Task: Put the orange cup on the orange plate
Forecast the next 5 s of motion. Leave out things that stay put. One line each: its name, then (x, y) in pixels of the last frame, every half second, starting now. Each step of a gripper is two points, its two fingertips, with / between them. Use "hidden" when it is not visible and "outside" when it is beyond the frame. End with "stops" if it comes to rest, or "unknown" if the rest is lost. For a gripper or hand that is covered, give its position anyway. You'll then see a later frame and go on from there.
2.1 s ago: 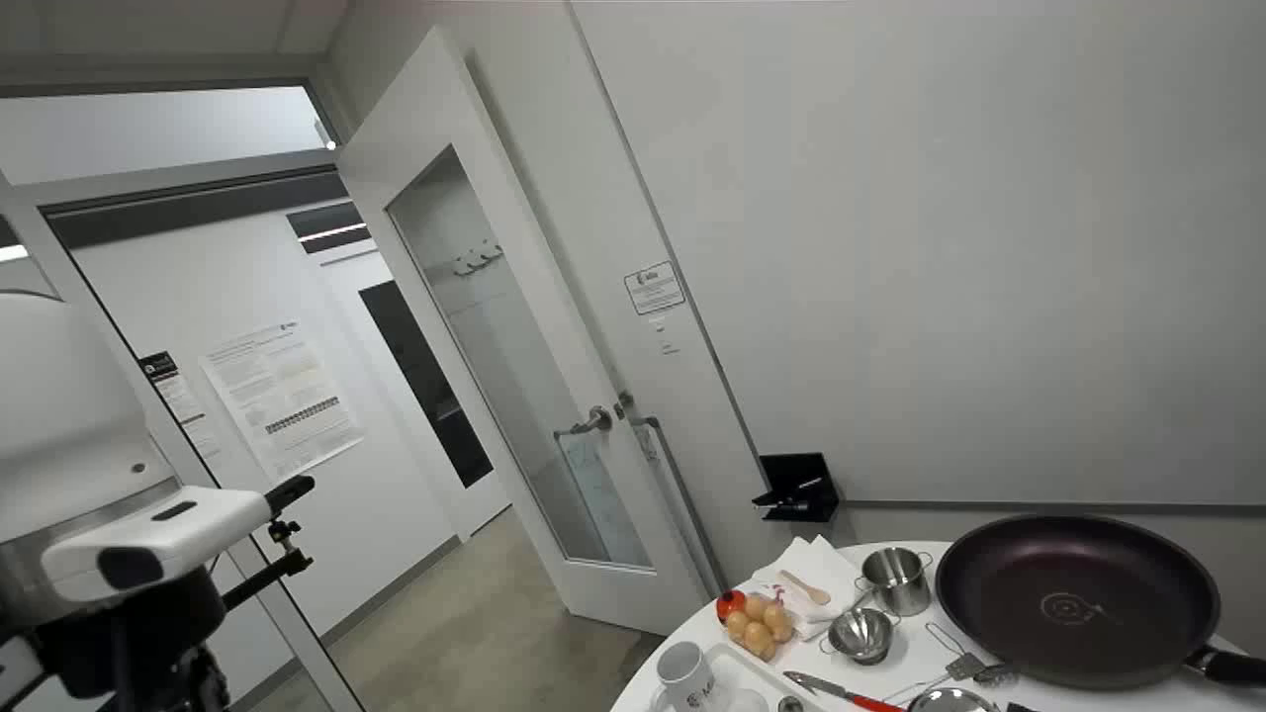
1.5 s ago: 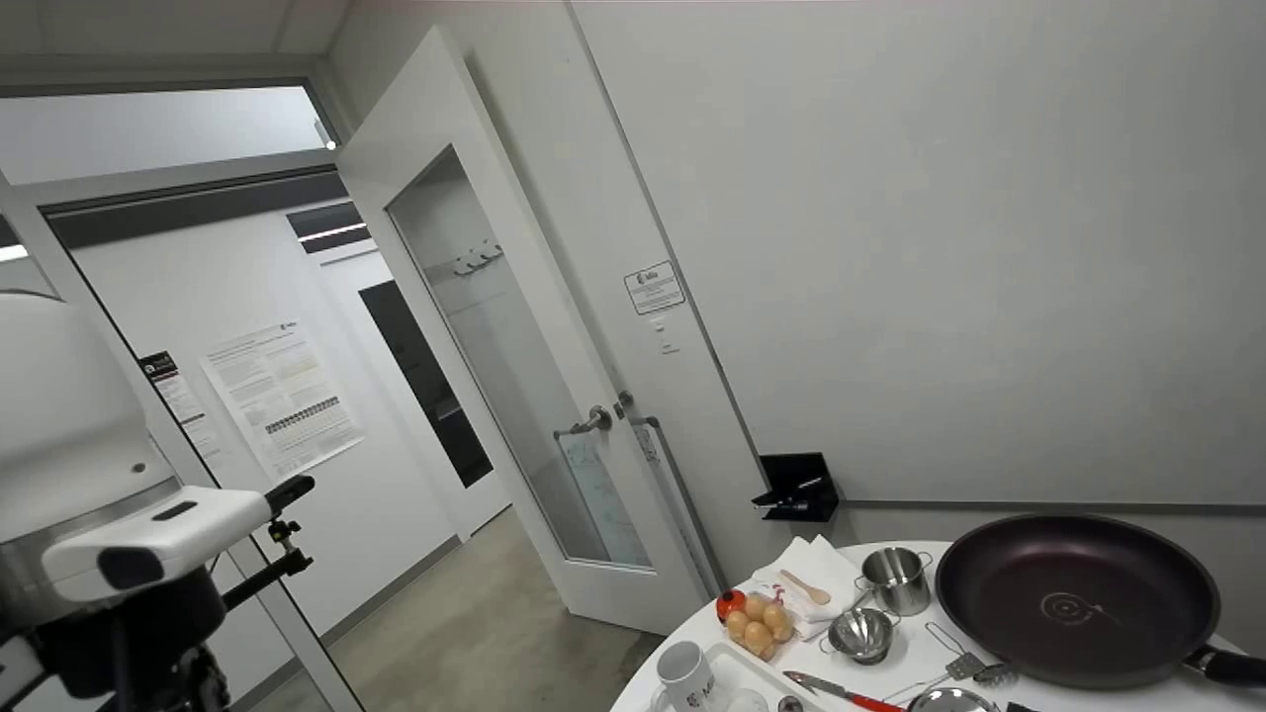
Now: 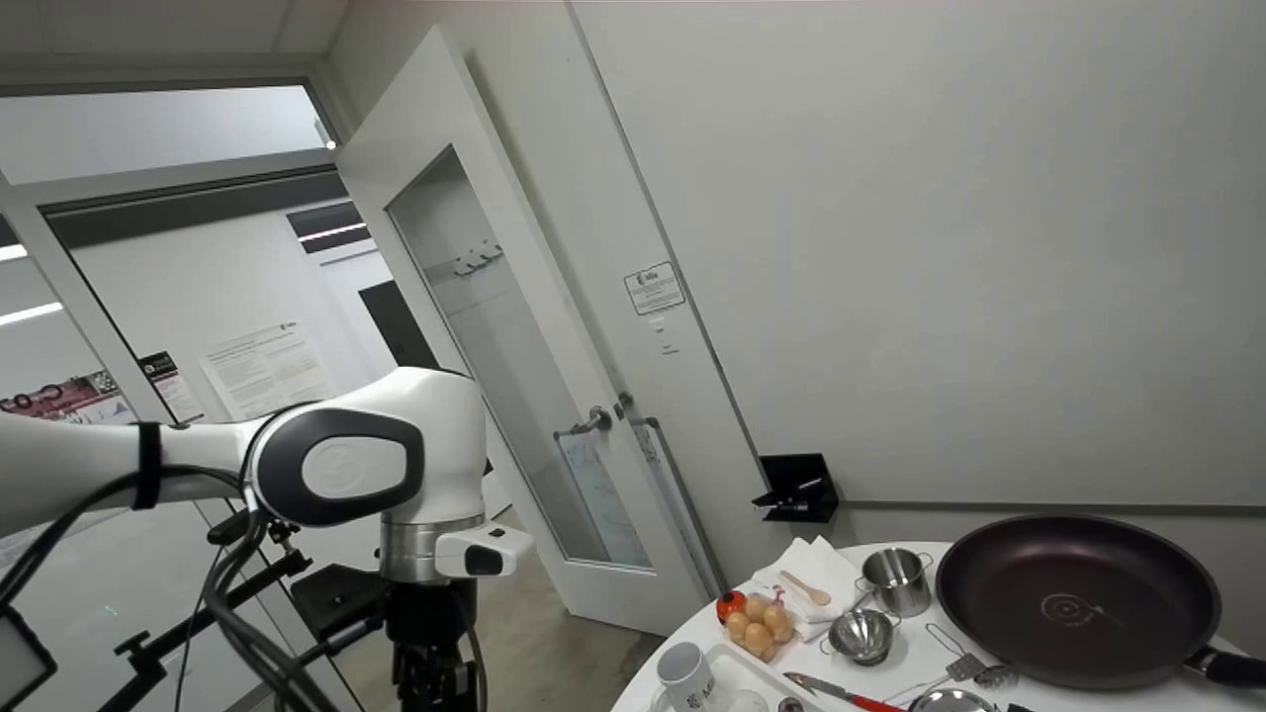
gripper: outside outside/(515, 710) outside/(602, 702) outside outside outside outside outside outside outside outside

